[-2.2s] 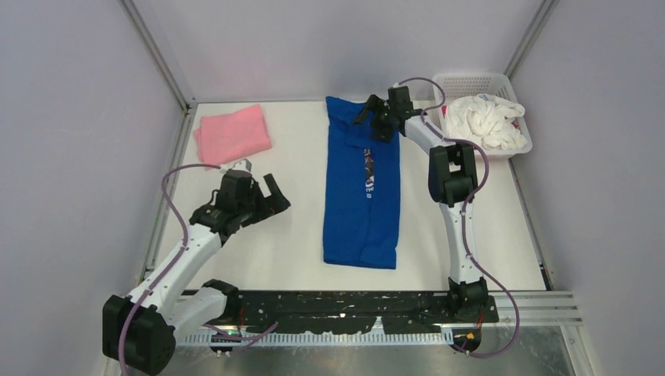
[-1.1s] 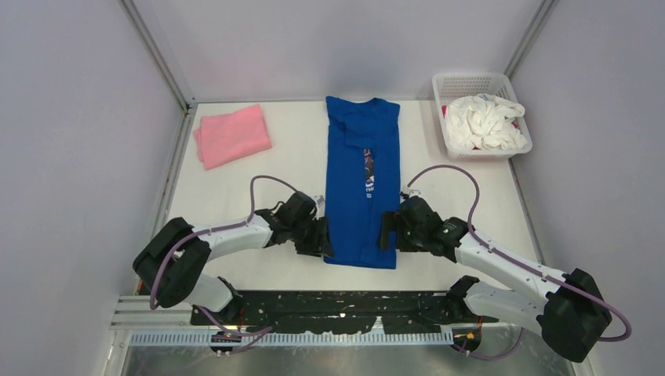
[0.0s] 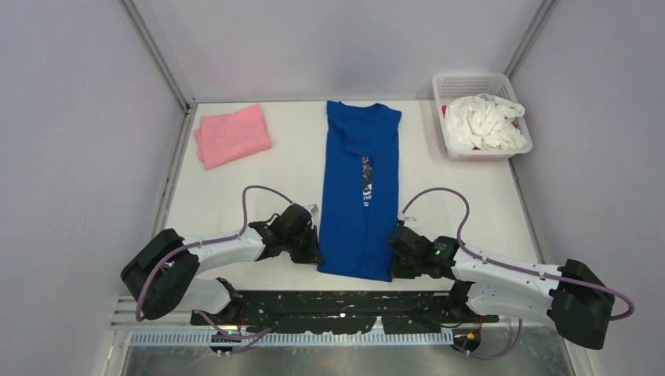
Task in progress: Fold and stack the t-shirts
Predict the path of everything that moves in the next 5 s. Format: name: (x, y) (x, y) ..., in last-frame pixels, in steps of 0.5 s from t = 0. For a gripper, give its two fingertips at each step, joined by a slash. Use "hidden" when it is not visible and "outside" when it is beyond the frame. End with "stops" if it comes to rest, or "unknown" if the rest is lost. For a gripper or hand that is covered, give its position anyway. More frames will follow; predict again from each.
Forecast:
blue t-shirt: (359, 191) (358, 195) (357, 189) (357, 178) (356, 171) (356, 167) (356, 166) (356, 166) (356, 166) (357, 166) (353, 177)
robot's left gripper: (322, 262)/(323, 262) (317, 275)/(318, 275) (329, 244)/(330, 244) (327, 206)/(328, 206) (325, 182)/(326, 182) (326, 168)/(329, 167) (309, 162)/(335, 156) (304, 205)/(329, 198) (313, 211)/(326, 208) (322, 211)/(323, 211) (318, 223)/(319, 223)
robot's right gripper: (390, 273)/(391, 274) (385, 287)/(387, 287) (383, 254)/(385, 254) (388, 212)/(389, 212) (388, 182)/(390, 182) (387, 170)/(388, 170) (381, 158)/(406, 164) (380, 206)/(404, 212) (381, 213)/(400, 219) (381, 217)/(394, 221) (382, 227)/(383, 227)

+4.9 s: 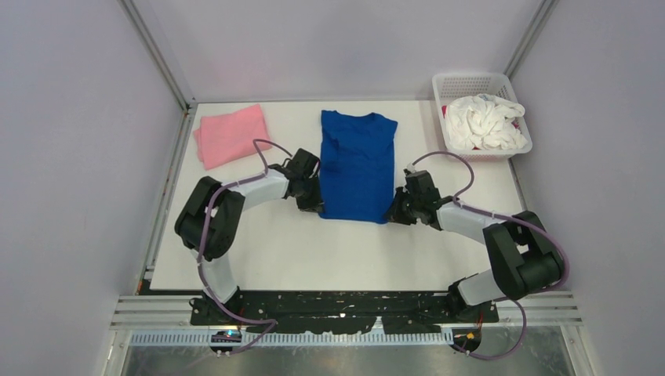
blue t-shirt: (357, 166) (341, 203) (337, 206) (336, 192) (335, 188) stops
robot's left gripper: (322, 212)/(323, 211) (304, 256)/(305, 256) (295, 246)/(296, 246) (292, 198)/(293, 197) (296, 170)/(297, 170) (299, 157)/(300, 157) (290, 156)/(315, 146) (307, 154)/(330, 142) (311, 156)/(333, 144) (305, 155)/(328, 143) (310, 163)/(332, 152)
robot's right gripper: (385, 218)/(386, 218) (376, 252)/(378, 252) (374, 245)/(375, 245) (374, 201)/(375, 201) (375, 173)/(376, 173) (369, 160)/(371, 160) (361, 151)/(381, 157) (349, 152)/(367, 157) (341, 149)/(358, 157) (342, 148)/(358, 156) (337, 165)/(353, 171)

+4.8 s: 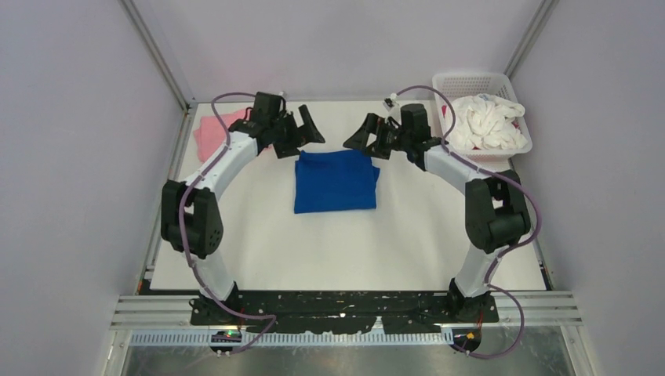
blue t-shirt: (336, 182) (336, 187) (336, 196) (337, 205) (339, 204) (336, 198) (297, 169) (264, 134) (250, 117) (246, 109) (241, 109)
robot's left gripper: (301, 153)/(324, 141) (315, 191)/(335, 180) (306, 213)/(329, 204) (287, 219)/(312, 209) (299, 205)/(310, 200) (303, 198)/(304, 198) (272, 147)/(273, 147) (245, 108)/(246, 108) (237, 89)/(238, 89) (231, 81)/(232, 81) (219, 84)/(220, 84)
robot's right gripper: (344, 147)/(360, 153) (340, 188)/(354, 196) (345, 206)/(359, 211) (359, 191)/(377, 194) (382, 204)/(406, 205) (389, 206)/(416, 206) (396, 206)/(424, 207) (399, 204)/(428, 206) stops

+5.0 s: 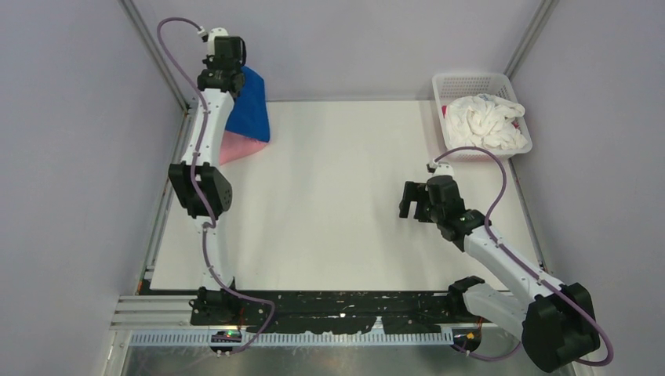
blue t-shirt: (242, 108) (235, 120) (229, 131) (228, 134) (227, 134) (224, 134) (221, 134) (225, 135) stops
robot's left gripper: (221, 83)/(222, 83) (206, 107)/(207, 106) (198, 122)/(208, 118) (197, 127)/(221, 114) (249, 120)/(268, 103) (273, 142)/(290, 124) (272, 137)/(290, 120) (246, 126)/(263, 107) (256, 139)/(272, 121) (246, 131)/(270, 116) (256, 213)/(286, 206)

